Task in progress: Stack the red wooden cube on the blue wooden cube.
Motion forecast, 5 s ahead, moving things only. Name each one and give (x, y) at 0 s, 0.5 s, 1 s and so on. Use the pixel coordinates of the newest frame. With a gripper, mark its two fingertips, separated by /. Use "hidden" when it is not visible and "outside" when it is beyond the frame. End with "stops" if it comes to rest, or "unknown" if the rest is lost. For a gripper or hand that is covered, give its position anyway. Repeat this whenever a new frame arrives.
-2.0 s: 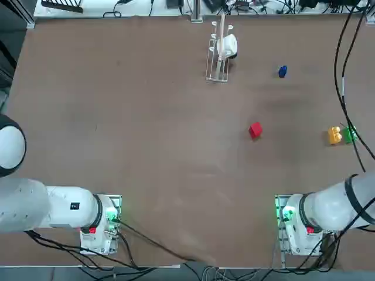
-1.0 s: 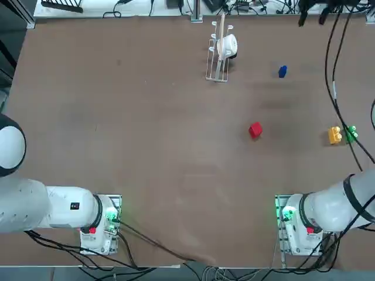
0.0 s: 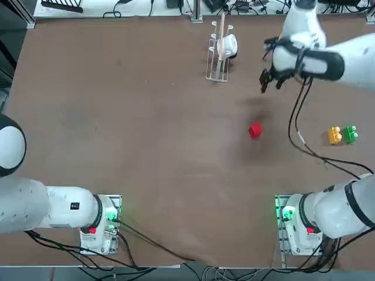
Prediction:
red wooden cube: (255, 130) (255, 130) (255, 130) (255, 130) (255, 130) (255, 129) (257, 122) (266, 94) (280, 72) (286, 63) (292, 54)
right gripper: (262, 93)/(278, 88) (252, 113)/(266, 108) (251, 125)/(265, 120) (250, 132)/(263, 126) (249, 133)/(263, 127) (249, 131)/(262, 126) (251, 123)/(263, 119) (259, 96)/(272, 92) (273, 73)/(287, 69) (279, 64)/(293, 60) (285, 56)/(298, 52)

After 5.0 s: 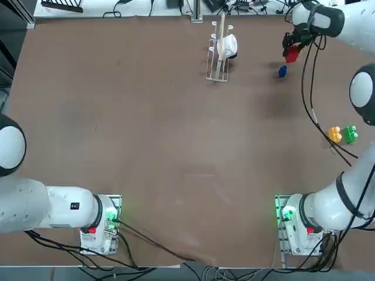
red wooden cube: (292, 54) (293, 61) (291, 60) (290, 61) (288, 63) stops
right gripper: (285, 56)/(298, 52) (286, 62)/(299, 58) (284, 61)/(298, 58) (283, 63)/(296, 59) (281, 65)/(295, 61) (280, 65)/(294, 60) (280, 65)/(294, 61) (280, 65)/(294, 61) (279, 64)/(295, 61) (281, 58)/(297, 55) (286, 46)/(301, 44)

